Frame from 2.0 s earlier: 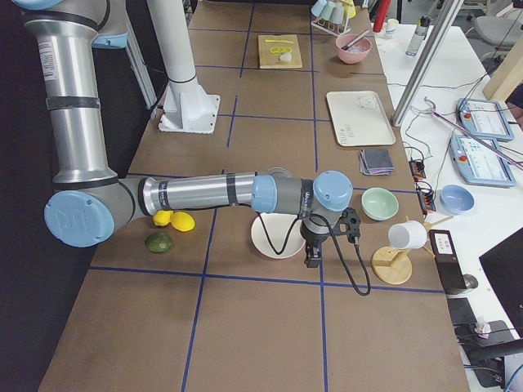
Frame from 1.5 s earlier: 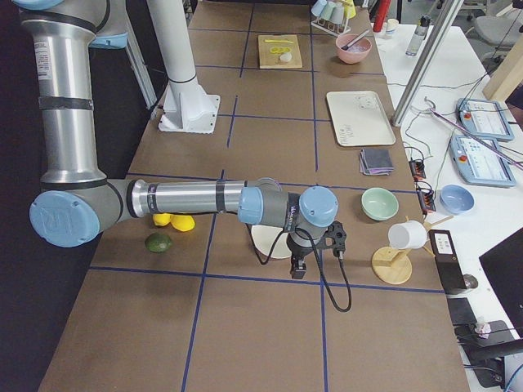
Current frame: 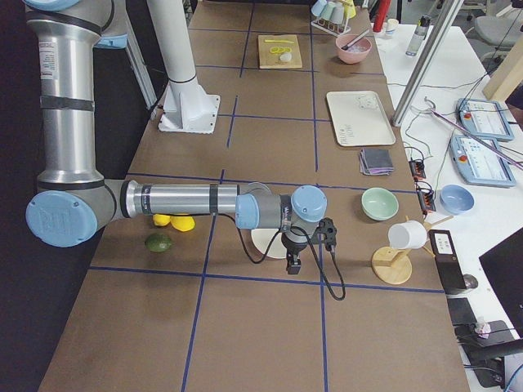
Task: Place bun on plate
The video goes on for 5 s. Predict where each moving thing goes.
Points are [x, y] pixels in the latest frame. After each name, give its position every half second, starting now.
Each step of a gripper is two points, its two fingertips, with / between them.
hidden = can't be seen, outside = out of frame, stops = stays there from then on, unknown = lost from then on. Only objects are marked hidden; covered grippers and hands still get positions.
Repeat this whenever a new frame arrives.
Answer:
round cream plate: [278, 234] [278, 234] [278, 234] [278, 234] [279, 221] [281, 193] [282, 164] [280, 134] [279, 108] stops
robot's left gripper: [285, 0]/[284, 6] outside/[283, 5] outside/[283, 5] [283, 0]/[282, 6] [282, 0]/[282, 6] [282, 0]/[282, 6] outside/[282, 5] outside/[283, 5] [283, 1]/[282, 7] [284, 12]/[282, 18] [282, 39]/[280, 46]
robot's right gripper: [287, 241]/[289, 268] [286, 235]/[284, 260] [282, 237]/[279, 261] [277, 242]/[274, 264] [275, 248]/[273, 260] [278, 235]/[278, 236] [284, 170]/[284, 171] [277, 129]/[277, 130] [272, 120]/[272, 121] [272, 118]/[271, 122] [283, 111]/[275, 128]

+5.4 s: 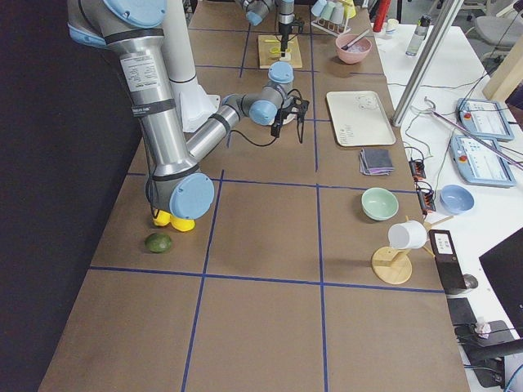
small white bun: [285, 57] [285, 57] [285, 57] [285, 57] [285, 57] [280, 69] [274, 82] [272, 94] [272, 106] [271, 114] [271, 114]
robot's left gripper: [282, 52]/[281, 59] [280, 56]/[278, 64] [283, 55]/[281, 63] [283, 57]/[282, 63] [283, 59]/[282, 62] [287, 60]/[286, 63] [275, 81]/[275, 85] [273, 104]/[273, 108] [273, 112]/[272, 116] [272, 113]/[271, 119] [274, 98]/[273, 109]
robot's right gripper: [284, 119]/[277, 136] [283, 121]/[276, 138] [283, 122]/[276, 139] [283, 122]/[276, 139] [287, 124]/[279, 141] [290, 145]/[283, 164] [288, 170]/[284, 191] [288, 176]/[284, 197] stops

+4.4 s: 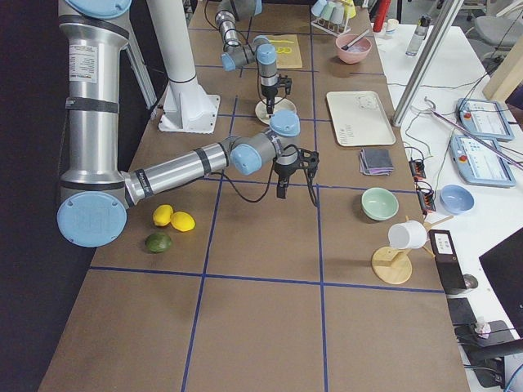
robot's left gripper: [272, 114]/[271, 119] [273, 106]/[272, 117] [277, 75]/[275, 84] [281, 44]/[278, 52] [290, 11]/[284, 16] outside/[287, 4] outside/[286, 1] outside/[285, 1] outside/[281, 2] stops
robot's right gripper: [287, 176]/[283, 197] [287, 178]/[283, 198] [290, 183]/[286, 204] [295, 206]/[294, 231] [293, 227]/[294, 255] [289, 234]/[293, 262] [290, 235]/[293, 263] [290, 235]/[294, 263] [290, 237]/[294, 265] [290, 237]/[293, 265] [287, 242]/[291, 270]

